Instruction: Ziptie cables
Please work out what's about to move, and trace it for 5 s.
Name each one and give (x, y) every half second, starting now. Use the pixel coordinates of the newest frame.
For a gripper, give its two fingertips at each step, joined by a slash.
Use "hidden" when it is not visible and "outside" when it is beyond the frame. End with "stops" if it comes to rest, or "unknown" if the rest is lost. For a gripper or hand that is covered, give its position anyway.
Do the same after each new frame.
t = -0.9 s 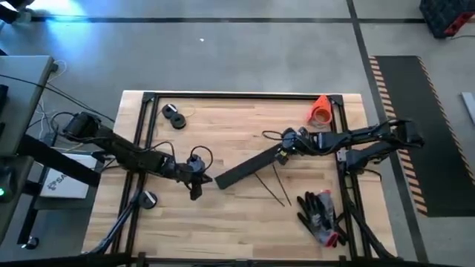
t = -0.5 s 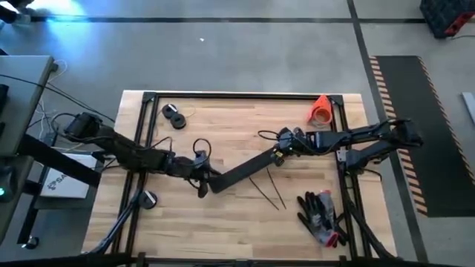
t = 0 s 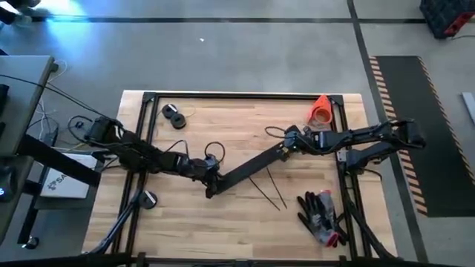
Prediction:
black slotted cable duct: (247, 168) (240, 170) (237, 170) (237, 170) (237, 170) (237, 169) (237, 168) (237, 163) (236, 158) stops
black zip tie: (264, 193) (244, 197) (240, 198) (240, 198) (239, 198) (239, 199) (238, 199) (236, 194) (233, 188) stops
black zip tie: (276, 188) (258, 195) (254, 197) (254, 197) (255, 197) (256, 197) (256, 197) (254, 193) (251, 189) stops
left gripper: (217, 187)/(223, 177) (204, 183)/(207, 172) (188, 178)/(189, 175) (185, 181)/(186, 179) (186, 182)/(187, 180) (188, 181)/(189, 179) (191, 179)/(192, 176) (195, 174)/(195, 168) (197, 166)/(197, 159) (197, 156)/(197, 152) (196, 147)/(196, 146)
right gripper: (281, 154)/(277, 146) (282, 158)/(279, 151) (284, 165)/(282, 157) (284, 166)/(283, 159) (284, 166)/(283, 159) (284, 166)/(283, 158) (281, 167)/(280, 158) (266, 173)/(266, 167) (262, 170)/(263, 165) (279, 162)/(280, 158) (292, 162)/(292, 161)

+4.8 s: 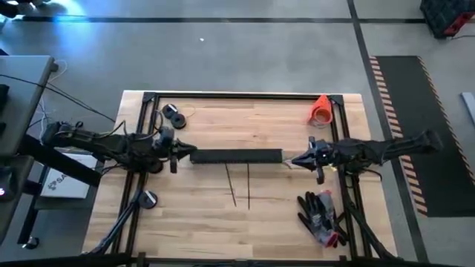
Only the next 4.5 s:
left gripper: (197, 149)/(197, 148) (194, 144)/(194, 143) (191, 144)/(191, 142) (190, 148)/(190, 146) (191, 149)/(191, 147) (189, 146)/(189, 144) (186, 140)/(186, 139) (186, 137)/(186, 135) stops

